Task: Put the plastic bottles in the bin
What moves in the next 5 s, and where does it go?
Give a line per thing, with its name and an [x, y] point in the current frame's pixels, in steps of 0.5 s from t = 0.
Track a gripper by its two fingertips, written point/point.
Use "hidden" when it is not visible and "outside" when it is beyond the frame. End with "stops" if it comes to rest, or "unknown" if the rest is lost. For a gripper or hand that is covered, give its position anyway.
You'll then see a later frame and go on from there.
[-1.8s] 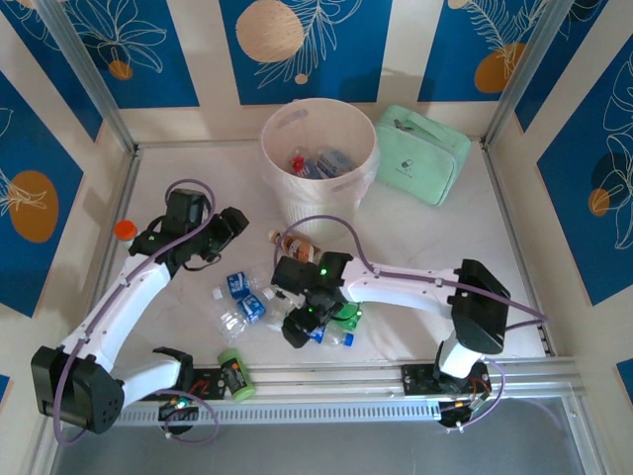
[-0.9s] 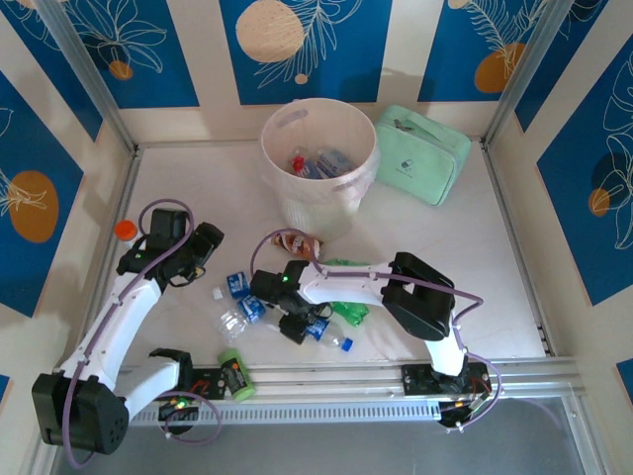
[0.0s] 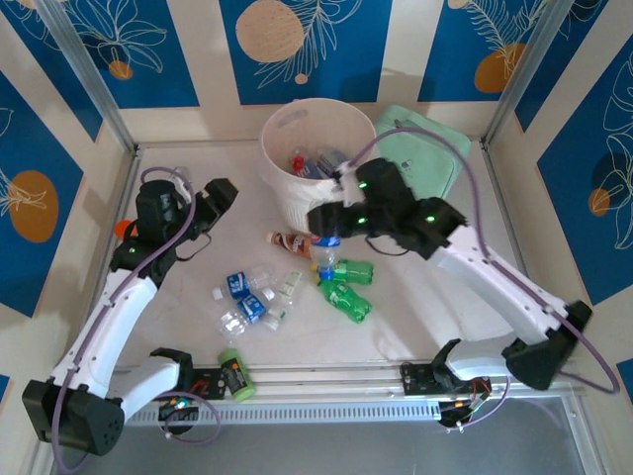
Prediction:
clear Pepsi bottle with blue cap: [324, 242] [363, 197] [374, 177] [371, 176] [363, 167] [334, 120] [318, 114] [321, 152] [322, 167] stops
robot's left gripper: [222, 205]/[236, 188] [314, 186]/[319, 182] [339, 201]/[339, 201] [348, 207]/[348, 207] [351, 212]/[352, 212] [316, 154]/[323, 155] [305, 153]/[315, 153] [290, 152]/[314, 151] [229, 202]/[255, 201] [271, 257]/[295, 262] [281, 275]/[305, 284]
robot's right gripper: [310, 221]/[329, 217] [363, 171]/[371, 181] [381, 147]/[382, 160] [375, 148]/[377, 161] [370, 149]/[372, 161] [409, 153]/[424, 178] [405, 200]/[423, 224] [405, 202]/[423, 226] [400, 209]/[418, 232] stops

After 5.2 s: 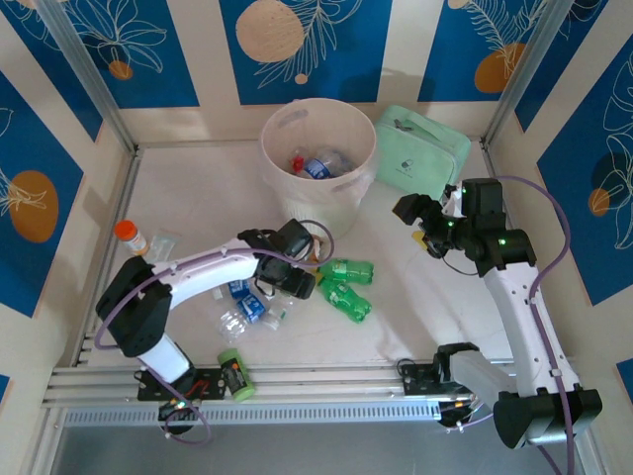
clear bottle with green and white label: [284, 299] [284, 299] [283, 296] [284, 247] [291, 180] [294, 147] [295, 138] [296, 138] [303, 129] [309, 129] [301, 148]
robot's left gripper: [281, 280]/[305, 290] [283, 279]/[304, 289] [286, 279]/[302, 287] [289, 229]/[307, 233] [268, 165]/[277, 155] [284, 133]/[284, 122] [284, 125]/[281, 115] [286, 130]/[283, 119] [265, 146]/[273, 123] [215, 207]/[241, 187] [207, 268]/[232, 248]
robot's right gripper: [396, 211]/[415, 233] [396, 212]/[415, 235] [396, 213]/[415, 235] [381, 203]/[400, 221] [334, 194]/[348, 201] [316, 180]/[330, 187] [309, 170]/[319, 176] [308, 169]/[314, 173] [312, 158]/[320, 162] [320, 158]/[332, 161] [310, 152]/[335, 157]

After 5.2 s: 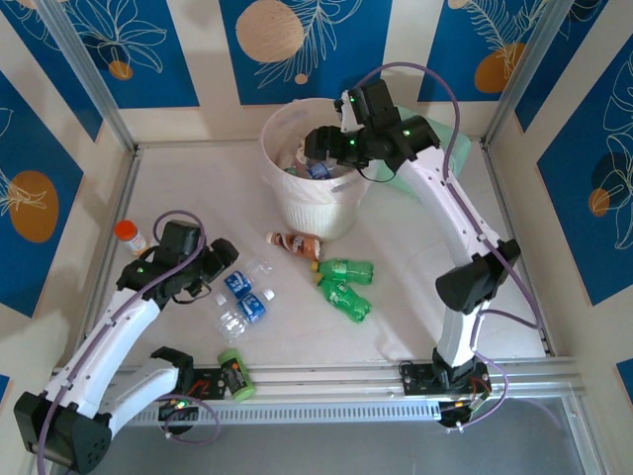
clear water bottle with blue label: [244, 315] [244, 315] [244, 315] [244, 315] [244, 315] [246, 313] [256, 291] [279, 246] [295, 229] [303, 204] [312, 179]
robot's left gripper: [208, 276]/[231, 255] [211, 295]/[234, 275] [220, 314]/[255, 308] [220, 318]/[256, 318] [228, 315]/[257, 316] [232, 314]/[256, 316] [242, 302]/[263, 303] [274, 243]/[291, 247] [288, 235]/[303, 242] [289, 234]/[305, 241] [263, 218]/[296, 225]
robot's right gripper: [309, 152]/[334, 156] [320, 190]/[347, 190] [338, 208]/[366, 212] [346, 202]/[374, 210] [346, 203]/[374, 212] [345, 205]/[373, 214] [344, 205]/[370, 214] [310, 194]/[330, 199] [292, 192]/[309, 193] [295, 196]/[303, 196] [312, 160]/[320, 162]

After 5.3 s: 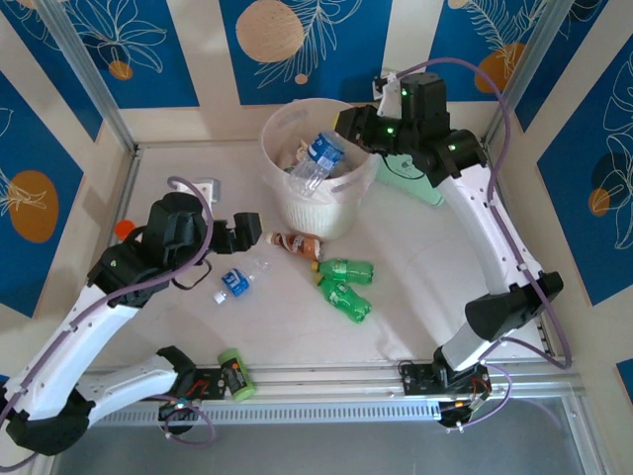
clear water bottle with blue label: [318, 163] [319, 155] [320, 147] [322, 143] [327, 156] [330, 163] stops
clear water bottle with blue label: [241, 279] [241, 279] [241, 279] [242, 279] [243, 280] [246, 281] [250, 286] [248, 289] [246, 263] [248, 191] [268, 131]
robot's left gripper: [216, 219]/[255, 218] [205, 249]/[241, 242] [212, 260]/[247, 252] [214, 263]/[248, 255] [218, 269]/[251, 261] [226, 277]/[256, 270] [234, 285]/[261, 279] [239, 293]/[260, 291] [240, 281]/[260, 279] [227, 193]/[248, 191] [271, 119]/[291, 120]
robot's right gripper: [335, 125]/[342, 129] [337, 100]/[343, 105] [321, 102]/[339, 116] [329, 102]/[353, 117] [358, 121]/[385, 134] [357, 172]/[385, 180] [356, 188]/[384, 196] [357, 193]/[384, 202] [357, 192]/[384, 201] [355, 192]/[382, 201] [356, 205]/[382, 214]

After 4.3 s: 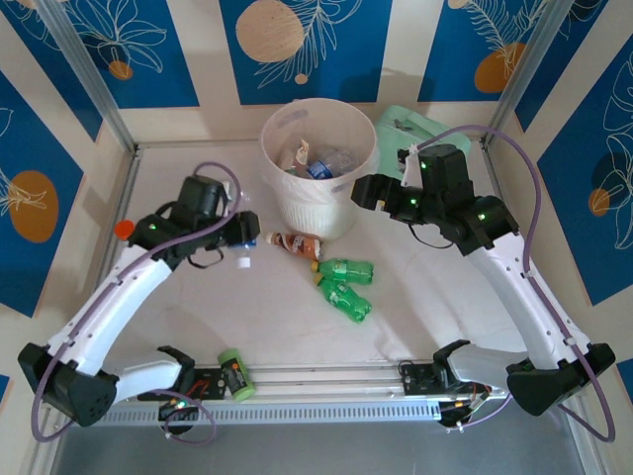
clear water bottle with blue label: [243, 228] [255, 136] [286, 123] [302, 156] stops
green soda bottle with yellow cap: [344, 299] [344, 299] [344, 299] [344, 299] [344, 299] [344, 299] [343, 299] [338, 301] [335, 300] [315, 276] [308, 273]
robot's left gripper: [235, 229]/[255, 226] [246, 136]/[268, 136] [285, 123]/[304, 124] [285, 121]/[314, 119] [256, 136]/[284, 133] [231, 228]/[251, 218] [245, 250]/[261, 238] [249, 264]/[264, 250] [256, 266]/[270, 252] [283, 256]/[296, 243] [291, 243]/[297, 236]
robot's right gripper: [355, 192]/[382, 201] [355, 199]/[382, 208] [358, 209]/[384, 218] [358, 209]/[384, 218] [355, 227]/[382, 235] [344, 272]/[373, 277] [337, 296]/[367, 294] [332, 313]/[359, 304] [328, 309]/[349, 300] [309, 287]/[330, 277] [303, 284]/[323, 275]

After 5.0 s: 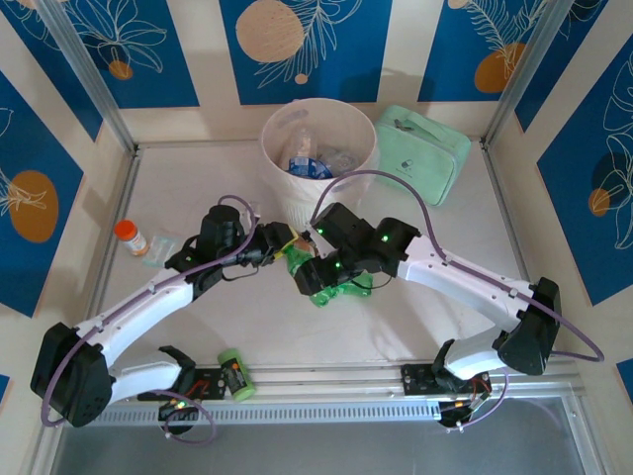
green soda bottle with yellow cap: [308, 273] [301, 262] [297, 237] [297, 226] [298, 225] [302, 212] [320, 155] [334, 115] [332, 136] [335, 142] [335, 142]
robot's left gripper: [291, 243]/[297, 236] [281, 233]/[284, 227] [263, 207]/[263, 200] [263, 201]/[263, 194] [265, 201]/[265, 194] [267, 202]/[265, 193] [241, 197]/[256, 174] [238, 228]/[263, 208] [239, 233]/[263, 214] [250, 249]/[263, 229] [259, 248]/[269, 229]
robot's right gripper: [303, 284]/[323, 275] [308, 255]/[341, 249] [305, 241]/[329, 248] [308, 236]/[324, 242] [311, 232]/[327, 239] [312, 230]/[324, 236] [338, 161]/[349, 169] [342, 115]/[353, 126] [345, 103]/[364, 120] [348, 134]/[370, 145] [359, 207]/[381, 214]

